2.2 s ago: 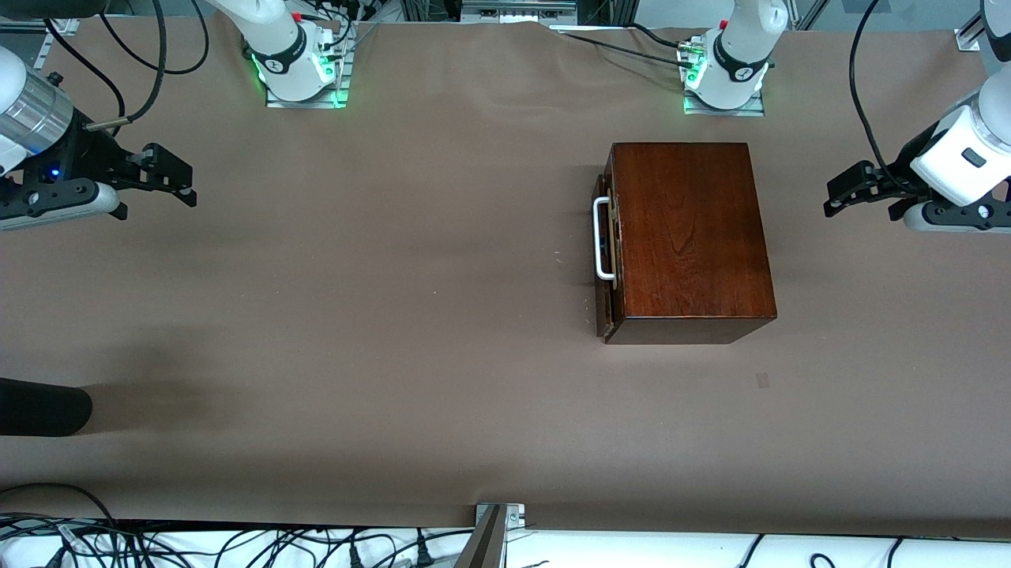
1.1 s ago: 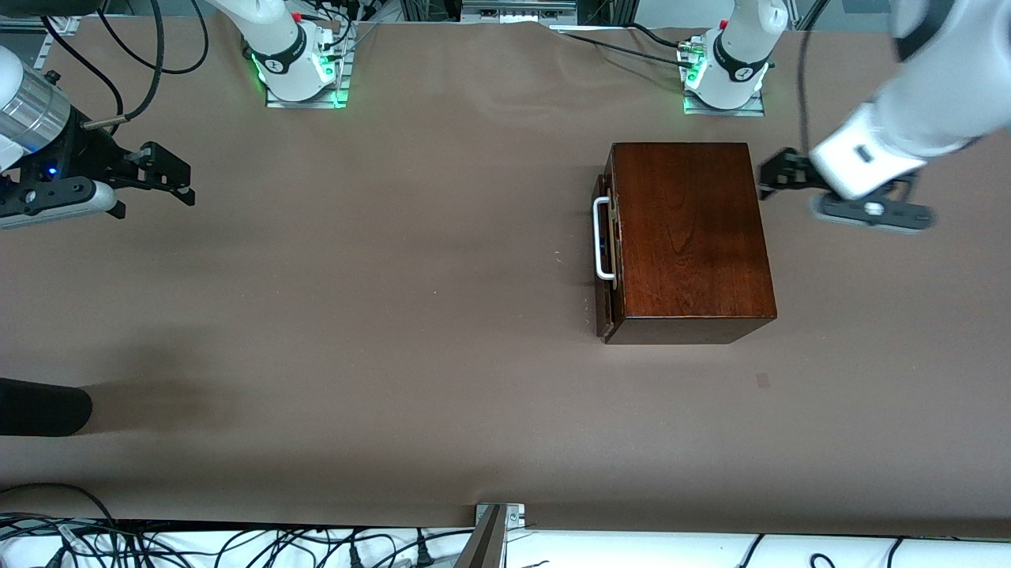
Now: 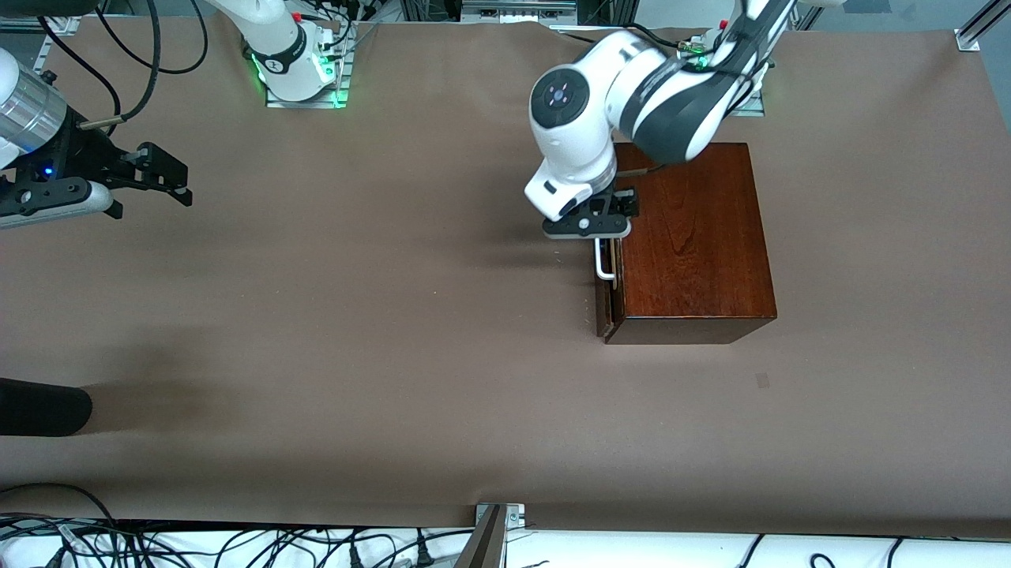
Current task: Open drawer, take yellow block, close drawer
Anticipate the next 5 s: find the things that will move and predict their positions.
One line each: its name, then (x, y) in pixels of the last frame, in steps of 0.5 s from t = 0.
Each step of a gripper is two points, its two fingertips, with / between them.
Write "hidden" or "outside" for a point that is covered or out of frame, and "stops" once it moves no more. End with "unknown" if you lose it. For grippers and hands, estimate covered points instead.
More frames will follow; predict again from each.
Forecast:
wooden drawer with white handle: (670, 240) (670, 240) (669, 240) (645, 241) (622, 242) (599, 243) stops
robot's left gripper: (576, 215)/(626, 214) (564, 229)/(609, 228) (560, 234)/(604, 234) (543, 237)/(586, 237) (496, 236)/(539, 238) (479, 241)/(523, 245) (474, 238)/(519, 241) (538, 230)/(593, 228) (705, 229)/(768, 227) (837, 230)/(903, 230) (842, 199)/(908, 203)
robot's right gripper: (124, 213)/(187, 201) (124, 212)/(187, 201) (127, 212)/(190, 201) (127, 212)/(191, 200) (126, 212)/(190, 200) (126, 212)/(189, 200) (128, 211)/(191, 200) (160, 204)/(222, 188) (330, 169)/(377, 130) (504, 194)/(522, 149) (561, 227)/(565, 185)

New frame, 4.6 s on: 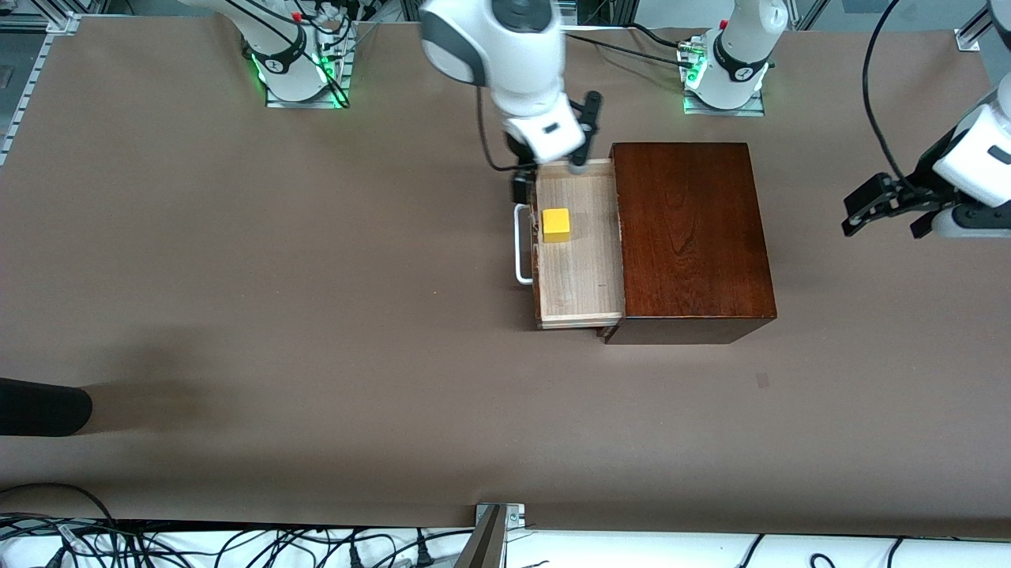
yellow block: (556, 224) (556, 224) (556, 224) (556, 224) (556, 232) (544, 232) (473, 250) (380, 272) (304, 288) stops
robot's left gripper: (850, 223)/(916, 223) (840, 199)/(907, 203) (841, 205)/(909, 211) (812, 210)/(884, 220) (813, 209)/(884, 219) (813, 208)/(884, 218) (813, 208)/(884, 218) (812, 208)/(883, 217) (797, 189)/(867, 202) (702, 147)/(752, 187) (589, 127)/(608, 177)
robot's right gripper: (525, 201)/(538, 157) (561, 231)/(564, 190) (556, 242)/(556, 202) (554, 245)/(553, 208) (556, 245)/(555, 222) (540, 248)/(548, 224) (467, 246)/(490, 224) (304, 275)/(334, 261) (292, 289)/(318, 281) (278, 281)/(302, 277) (285, 284)/(309, 281)

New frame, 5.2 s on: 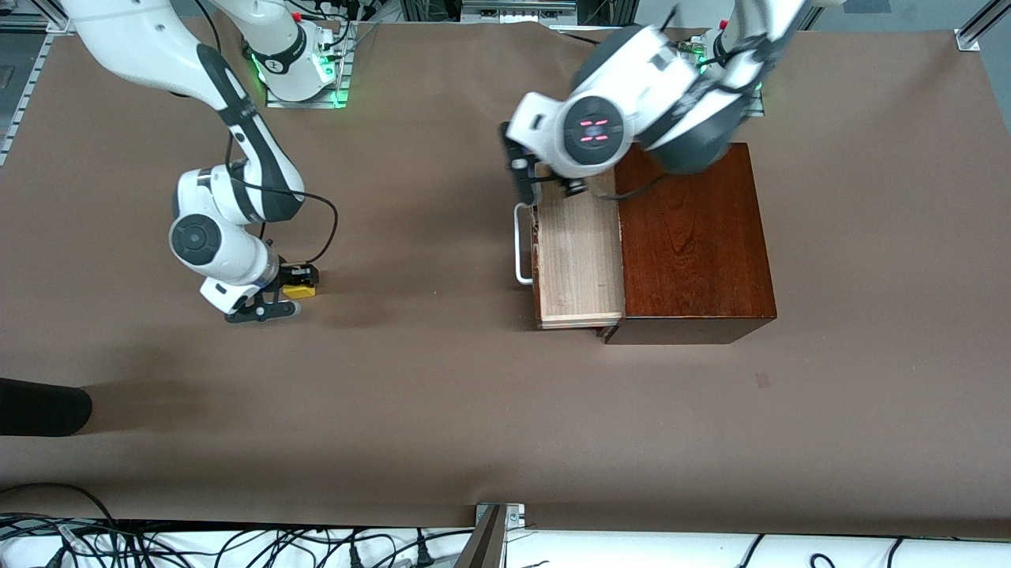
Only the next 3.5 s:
wooden drawer with white handle: (592, 243) (592, 243) (604, 242) (631, 241) (658, 240) (669, 240) stops
robot's left gripper: (551, 131)/(565, 180) (503, 195)/(508, 240) (517, 209)/(517, 252) (541, 205)/(542, 248) (571, 201)/(573, 245) (594, 202)/(598, 246) (592, 189)/(610, 236) (730, 255)/(780, 296)
robot's right gripper: (275, 288)/(308, 284) (203, 270)/(258, 263) (180, 228)/(240, 220) (167, 217)/(231, 208) (141, 212)/(207, 204) (149, 207)/(213, 199) (162, 200)/(223, 191) (170, 209)/(229, 201)

